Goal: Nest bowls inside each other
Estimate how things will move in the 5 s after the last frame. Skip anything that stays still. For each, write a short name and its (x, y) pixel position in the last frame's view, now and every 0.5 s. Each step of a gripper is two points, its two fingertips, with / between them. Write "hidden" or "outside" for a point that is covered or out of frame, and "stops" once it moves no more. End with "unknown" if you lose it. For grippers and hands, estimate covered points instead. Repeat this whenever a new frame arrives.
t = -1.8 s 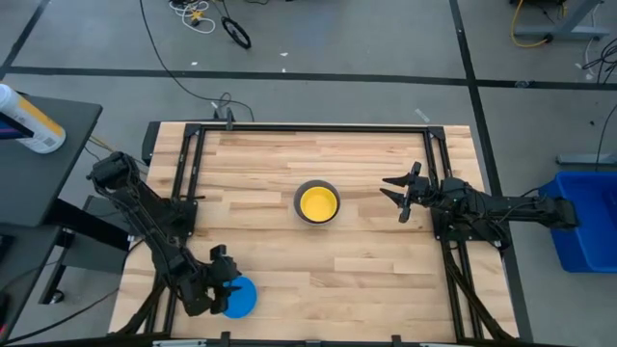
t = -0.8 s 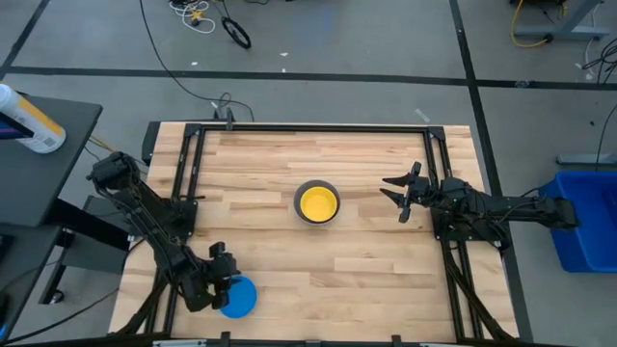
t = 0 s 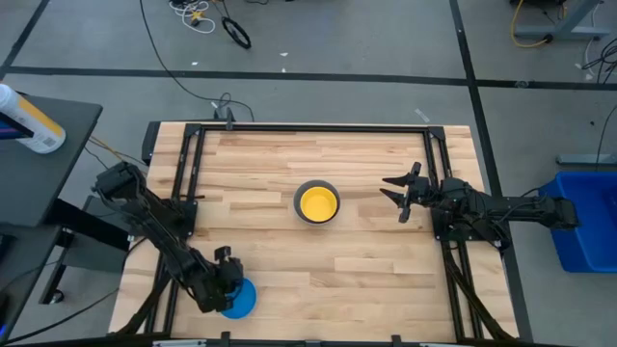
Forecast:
blue bowl: (236, 298) (246, 292) (280, 254) (293, 228) (299, 214) (310, 204) stops
robot's left gripper: (242, 279)/(243, 284) (250, 274)/(250, 274) (280, 235)/(280, 235) (299, 202)/(299, 202) (302, 196)/(302, 196) (314, 186)/(314, 186) (321, 183)/(321, 183) (316, 184)/(316, 184) stops

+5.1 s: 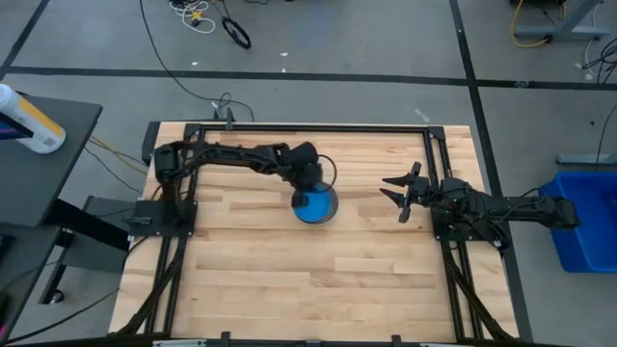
robot's left gripper: (315, 189)/(315, 189) (312, 190)/(312, 190) (311, 191)/(311, 192) (315, 185)/(312, 197) (320, 170)/(317, 187) (288, 159)/(285, 178) (237, 161)/(237, 180) (230, 188)/(224, 206) (240, 192)/(235, 210) (245, 204)/(240, 222) (246, 204)/(242, 222)
robot's right gripper: (380, 189)/(382, 180) (379, 189)/(382, 180) (379, 189)/(382, 180) (379, 189)/(382, 180) (379, 189)/(382, 180) (379, 189)/(382, 180) (380, 188)/(382, 179) (379, 195)/(380, 186) (378, 200)/(379, 191) (378, 206)/(378, 197) (378, 207)/(379, 198)

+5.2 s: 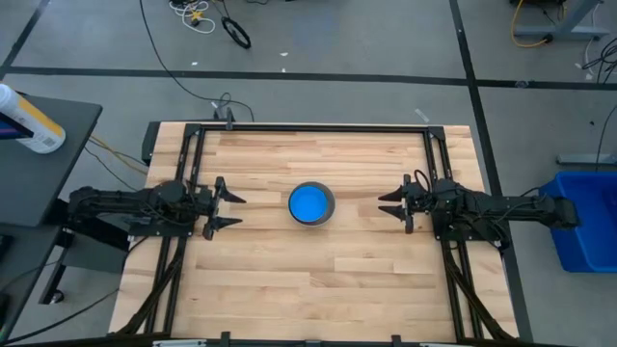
robot's right gripper: (378, 208)/(379, 199) (378, 207)/(379, 198) (379, 208)/(379, 199) (385, 209)/(385, 200) (387, 208)/(387, 198) (390, 222)/(388, 211) (389, 220)/(388, 209) (389, 219)/(388, 208) (389, 218)/(388, 207) (386, 200)/(387, 190) (382, 211)/(381, 200)

